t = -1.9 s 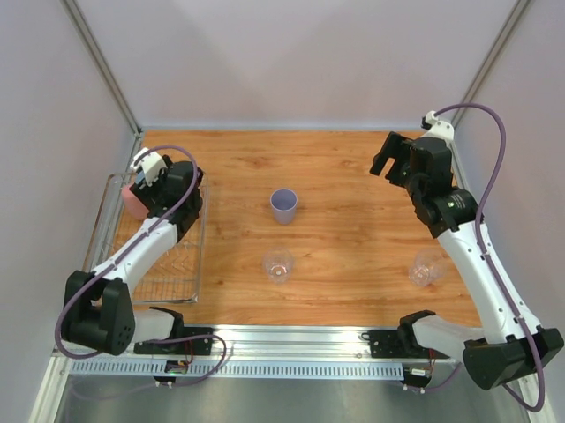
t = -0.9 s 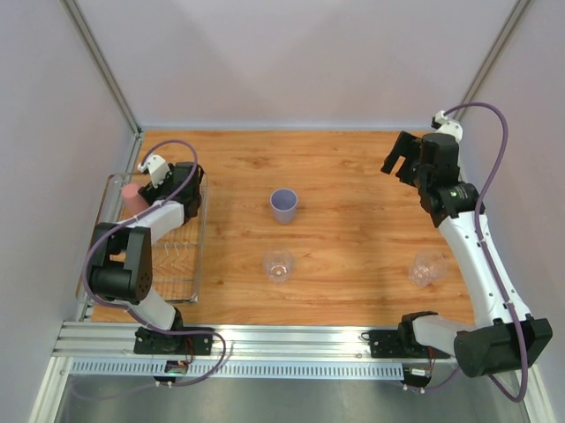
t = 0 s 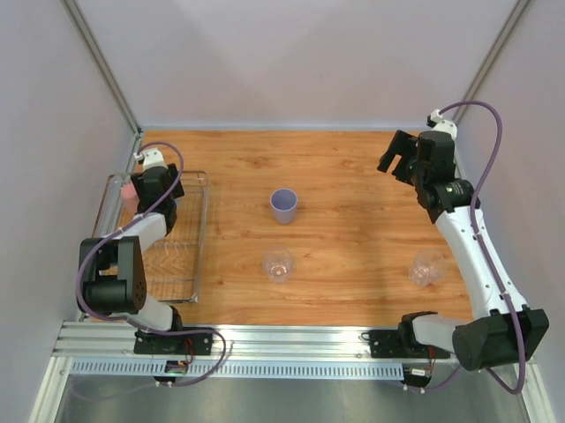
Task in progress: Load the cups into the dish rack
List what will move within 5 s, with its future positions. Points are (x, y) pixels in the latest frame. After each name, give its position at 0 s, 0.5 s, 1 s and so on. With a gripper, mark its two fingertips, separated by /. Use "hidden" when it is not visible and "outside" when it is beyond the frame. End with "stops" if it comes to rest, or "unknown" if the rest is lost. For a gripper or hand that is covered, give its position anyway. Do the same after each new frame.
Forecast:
lavender cup: (283, 205) (283, 205) (283, 205) (283, 205) (283, 205) (283, 205) (283, 205) (284, 195) (272, 147) (265, 120) (266, 119)
robot's left gripper: (148, 190)/(171, 183) (153, 189)/(176, 183) (153, 188)/(176, 182) (151, 188)/(177, 182) (148, 181)/(174, 174) (149, 154)/(181, 151) (173, 184)/(205, 185) (181, 190)/(210, 186) (226, 154)/(235, 128) (257, 121)/(256, 90) (259, 116)/(256, 92)
robot's right gripper: (383, 159)/(412, 170) (381, 159)/(410, 170) (380, 159)/(408, 170) (379, 159)/(407, 170) (377, 159)/(405, 169) (315, 169)/(341, 170) (288, 196)/(306, 194) (297, 195)/(298, 195) (284, 120)/(285, 120) (279, 114)/(279, 114) (275, 112)/(276, 112)

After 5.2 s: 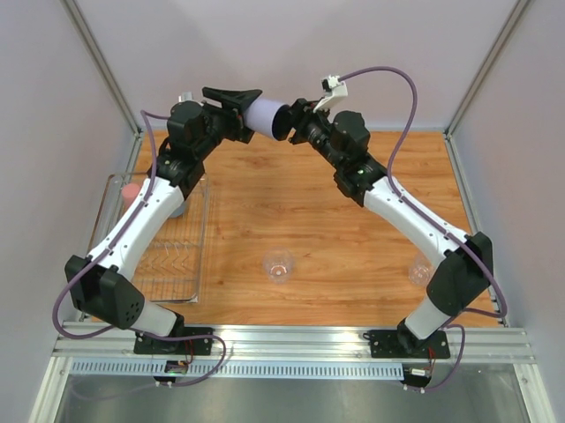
lavender cup: (267, 118) (217, 126) (185, 175) (182, 189) (184, 192) (187, 192) (185, 191) (187, 195) stops
robot's left gripper: (260, 115)/(259, 91) (205, 106)/(216, 88) (159, 162)/(184, 157) (157, 170)/(180, 164) (168, 170)/(190, 164) (168, 172)/(189, 167) (166, 170)/(188, 165) (170, 176)/(191, 172) stops
robot's right gripper: (267, 113)/(283, 112) (342, 121)/(369, 127) (355, 162)/(382, 169) (360, 165)/(388, 172) (363, 166)/(392, 172) stops

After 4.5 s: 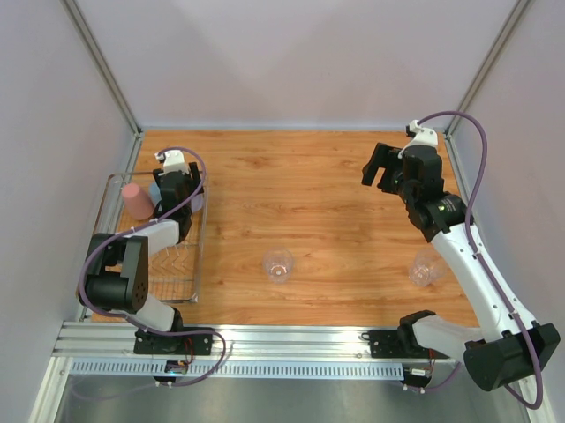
clear plastic cup: (278, 265) (278, 265) (278, 265) (278, 265) (279, 265) (280, 249) (277, 189) (258, 167) (249, 161) (244, 158) (228, 156)
robot's left gripper: (171, 179)/(193, 174) (169, 179)/(194, 174) (161, 166)/(190, 160) (152, 159)/(186, 156) (161, 210)/(193, 205) (160, 222)/(192, 217) (188, 209)/(190, 181) (225, 172)/(219, 140) (241, 168)/(236, 134) (248, 157)/(242, 128) (239, 151)/(234, 124)
robot's right gripper: (365, 168)/(395, 174) (365, 168)/(395, 174) (357, 172)/(386, 176) (293, 226)/(319, 219) (289, 260)/(309, 253) (294, 254)/(295, 254) (292, 176)/(293, 176) (274, 163)/(275, 163) (259, 149)/(260, 149) (252, 148)/(253, 147) (249, 146)/(275, 139)

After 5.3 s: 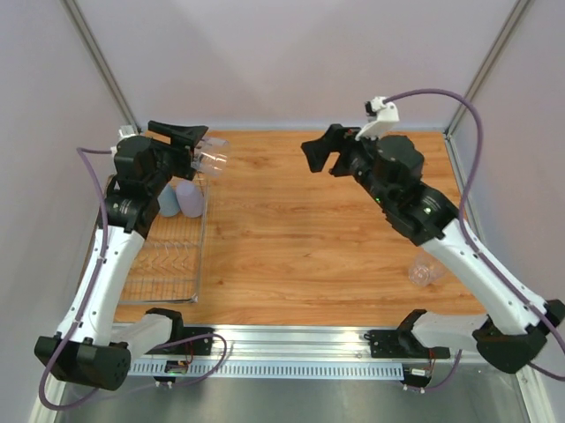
clear plastic cup: (207, 156) hidden hidden hidden hidden hidden hidden hidden hidden (140, 219) hidden
robot's left gripper: (202, 152)/(205, 127) (137, 178)/(165, 169) (116, 211)/(140, 196) (112, 220)/(129, 200) (116, 226)/(130, 205) (112, 220)/(125, 198) (112, 224)/(125, 201) (111, 226)/(125, 202) (91, 202)/(109, 174) (121, 200)/(154, 184) (164, 209)/(198, 209)
robot's right gripper: (303, 144)/(333, 142) (352, 190)/(385, 191) (358, 205)/(390, 208) (363, 211)/(395, 215) (362, 213)/(394, 218) (359, 213)/(391, 217) (358, 212)/(390, 217) (358, 212)/(390, 217) (380, 205)/(412, 218) (449, 232)/(479, 261) (440, 244)/(464, 272)

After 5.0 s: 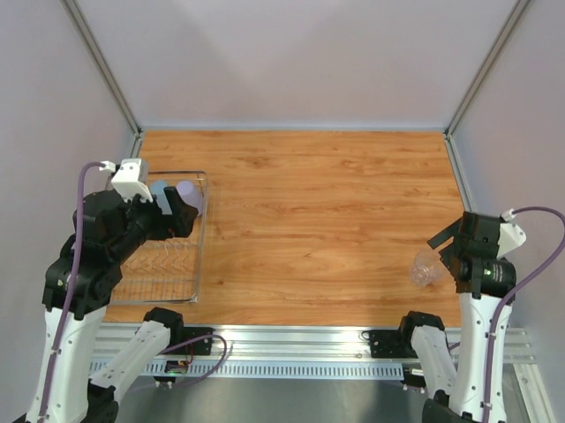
clear plastic cup: (426, 268) (426, 268) (426, 268) (418, 252) (385, 174) (347, 146) (342, 139) (337, 132) (326, 128) (207, 174) hidden
robot's left gripper: (164, 209)/(198, 209) (179, 218)/(209, 225) (183, 215)/(212, 223) (196, 213)/(223, 220) (246, 189)/(251, 164) (313, 147)/(311, 110) (330, 145)/(330, 108) (336, 136)/(337, 105) (323, 128)/(325, 100) (190, 162)/(212, 154) (150, 218)/(177, 209)
robot's right gripper: (440, 245)/(464, 272) (431, 263)/(446, 289) (431, 267)/(441, 287) (434, 271)/(435, 271) (398, 175)/(398, 175) (370, 148)/(370, 149) (364, 135)/(364, 135) (354, 133)/(354, 133) (349, 134)/(374, 137) (407, 187)/(440, 200) (385, 216)/(416, 228)

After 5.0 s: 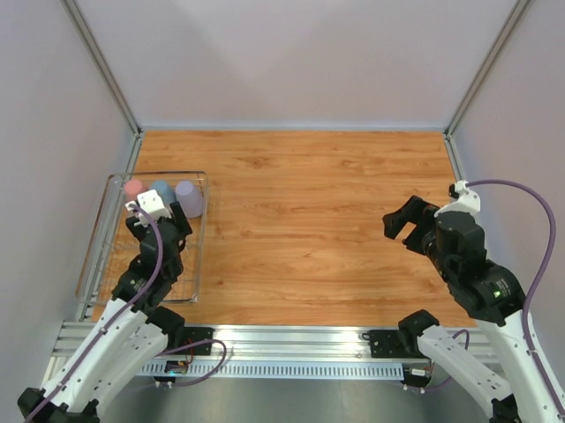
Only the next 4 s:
robot's left gripper: (149, 219)/(175, 210) (146, 215)/(168, 201) (152, 219)/(171, 204) (152, 220)/(168, 202) (150, 224)/(166, 205) (149, 223)/(168, 201) (126, 177)/(156, 156) (141, 203)/(178, 205) (143, 231)/(178, 232)
robot's right gripper: (385, 216)/(416, 228) (386, 220)/(416, 232) (385, 222)/(415, 235) (382, 222)/(414, 235) (382, 221)/(414, 235) (382, 221)/(414, 235) (378, 202)/(411, 212) (389, 195)/(423, 203) (396, 215)/(427, 223)

